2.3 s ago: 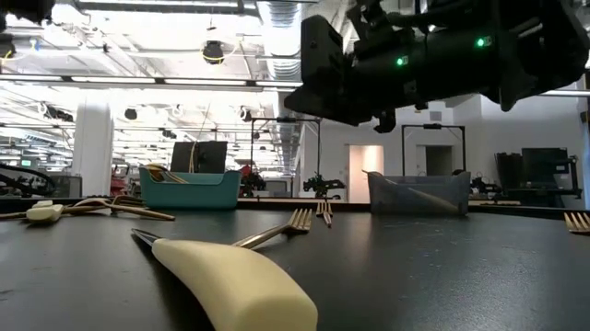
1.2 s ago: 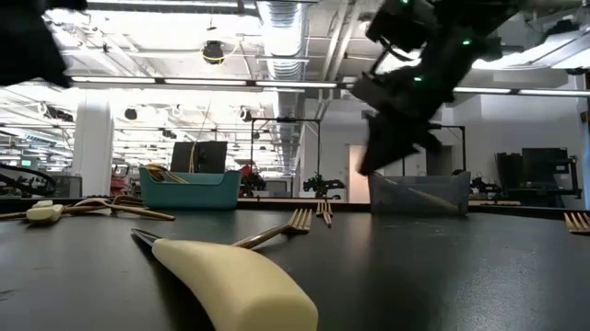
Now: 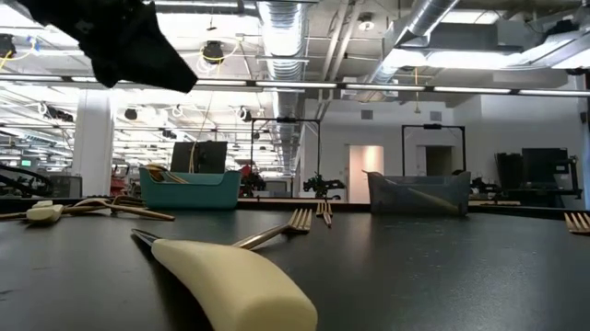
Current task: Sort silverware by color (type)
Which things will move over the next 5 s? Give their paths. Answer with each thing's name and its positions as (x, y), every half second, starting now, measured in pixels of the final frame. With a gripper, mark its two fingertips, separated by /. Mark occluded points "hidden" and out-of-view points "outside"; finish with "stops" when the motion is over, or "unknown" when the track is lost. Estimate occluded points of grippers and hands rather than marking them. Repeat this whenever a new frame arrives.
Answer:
gold fork: hidden hidden hidden (345, 64) (300, 79) (298, 80) (296, 82) hidden hidden (39, 32) (7, 105)
left gripper: (196, 79)/(188, 92) (199, 70)/(191, 83) (221, 48)/(213, 63) (251, 28)/(246, 47) (268, 49)/(265, 71) (283, 58)/(279, 80) (298, 68)/(294, 90) (273, 82)/(269, 99) (194, 82)/(190, 95) (0, 18)/(4, 46) outside
right gripper: outside outside outside (341, 66)/(346, 78) (311, 99)/(318, 112) (305, 90)/(312, 103) (299, 82)/(306, 93) (308, 80)/(320, 91) (320, 83)/(339, 94) (304, 92)/(321, 94) (307, 105)/(318, 106)

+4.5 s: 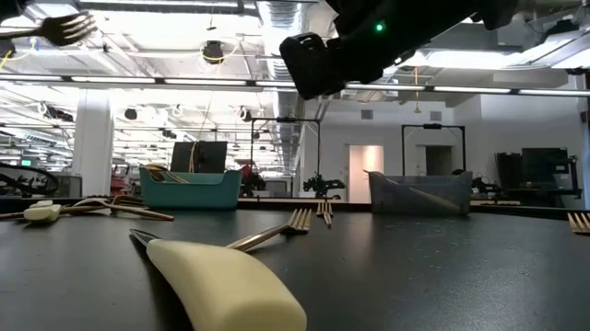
gold fork: (39, 32) (7, 105) (6, 104) (6, 104) (6, 104) (6, 104) (6, 104) (6, 104) (6, 104) hidden hidden
gold spoon: (120, 209) (120, 209) (120, 209) (120, 209) (120, 209) (121, 209) (128, 201) (144, 171) (127, 166) (137, 156) (146, 141)
cream-handled knife: (39, 206) (39, 206) (39, 206) (39, 206) (39, 206) (33, 207) (26, 209) (21, 209) stops
left gripper: (0, 18)/(4, 46) outside outside (18, 80)/(13, 85) (33, 79)/(30, 96) (54, 80)/(49, 94) (72, 81)/(65, 94) (81, 83)/(73, 94) (114, 75)/(110, 82) (122, 121)/(114, 133) (129, 150)/(119, 165)
right gripper: (304, 92)/(321, 94) (307, 105)/(318, 106) (242, 161)/(259, 170) (222, 135)/(231, 142) (144, 162)/(166, 168) (145, 190)/(160, 194) (150, 206)/(159, 207) (168, 174)/(176, 176) (170, 169)/(178, 173) (177, 153)/(187, 158) (193, 144)/(203, 150)

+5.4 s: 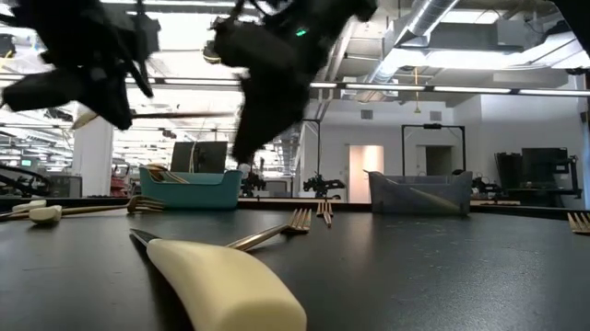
gold spoon: (149, 116) (173, 141) (178, 159) (169, 170) (166, 175) stops
gold fork: (325, 213) (325, 213) (325, 213) (325, 213) (325, 213) (325, 213) (335, 214) (334, 198) (315, 159) (323, 131) (338, 113)
left gripper: (131, 118)/(124, 128) (153, 135)/(147, 140) (165, 143)/(159, 147) (170, 145)/(163, 149) (184, 130)/(178, 133) (194, 125)/(189, 127) (198, 129)/(193, 132) (206, 124)/(200, 128) (225, 112)/(216, 117) (259, 92)/(244, 100) (289, 65)/(276, 76)
right gripper: (233, 157)/(242, 163) (292, 174)/(300, 177) (310, 175)/(320, 181) (299, 166)/(315, 179) (306, 178)/(324, 187) (313, 200)/(331, 205) (317, 213)/(330, 216) (303, 195)/(311, 196) (282, 148)/(290, 151) (301, 112)/(309, 116) (312, 97)/(321, 102)

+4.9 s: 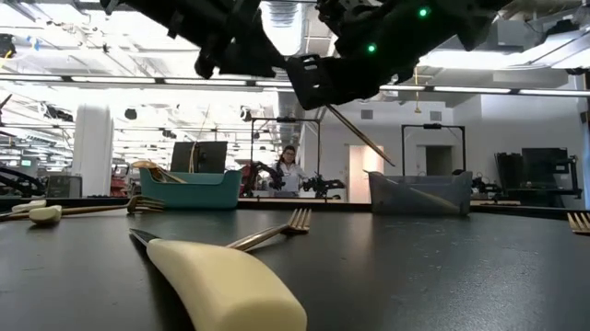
gold fork: (337, 114) (338, 111) (338, 111) (338, 111) (277, 80) (174, 27) hidden hidden hidden hidden hidden
left gripper: (288, 66)/(274, 76) (297, 61)/(285, 73) (297, 63)/(292, 71) (298, 64)/(294, 72) outside outside outside (76, 40)/(71, 52) (100, 80)/(95, 89) (130, 130)/(124, 136) (152, 174)/(145, 177)
right gripper: (312, 97)/(321, 102) (313, 96)/(323, 100) (313, 96)/(323, 100) (313, 96)/(323, 100) (309, 93)/(326, 96) (303, 86)/(329, 88) (302, 89)/(326, 89) (286, 100)/(298, 104) (280, 107)/(289, 112) (278, 113)/(286, 116) (278, 118)/(285, 122)

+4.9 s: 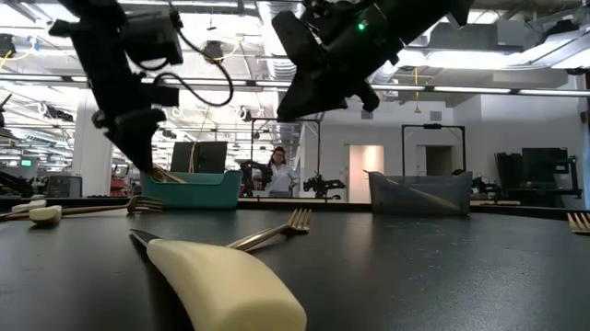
gold fork: (90, 209) (86, 209) (93, 195) (118, 160) (83, 105) (48, 50) (20, 44) (6, 77) (4, 98) stops
cream-handled knife: (45, 213) (45, 213) (40, 213) (28, 212) stops
left gripper: (154, 170)/(147, 173) (142, 191)/(133, 196) (147, 188)/(137, 194) (177, 149)/(169, 154) (133, 99)/(113, 108) (88, 49)/(57, 63) outside (21, 77)/(15, 84) (48, 93)/(43, 104) (77, 97)/(73, 108) (81, 93)/(76, 103)
right gripper: (277, 117)/(284, 120) (282, 124)/(290, 127) (287, 129)/(295, 133) (291, 132)/(299, 137) (303, 142)/(310, 147) (314, 152)/(321, 157) (315, 154)/(322, 159) (310, 153)/(317, 157) (244, 116)/(252, 125) (119, 107)/(146, 120) (48, 175)/(77, 180)

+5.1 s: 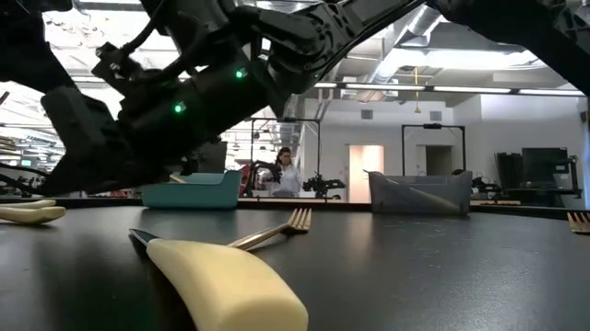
cream-handled knife: (26, 214) (26, 214) (24, 214) (52, 207) (166, 172) (250, 116) (287, 94) (291, 96) (293, 90) (293, 95) (286, 141)
left gripper: (81, 93)/(76, 103) (87, 90)/(81, 101) (84, 95)/(78, 104) (79, 96)/(74, 107) (80, 98)/(75, 110) (155, 77)/(148, 88) (193, 64)/(188, 72) (221, 70)/(213, 82) (230, 82)/(223, 95) (236, 98)/(230, 111) (229, 131)/(222, 140)
right gripper: (37, 191)/(65, 194) (29, 196)/(57, 201) (26, 216)/(38, 223) (78, 208)/(82, 215) (202, 170)/(207, 176) (283, 115)/(291, 127) (335, 88)/(338, 108) (345, 93)/(346, 113) (348, 96)/(347, 115) (352, 90)/(351, 110) (367, 46)/(367, 69)

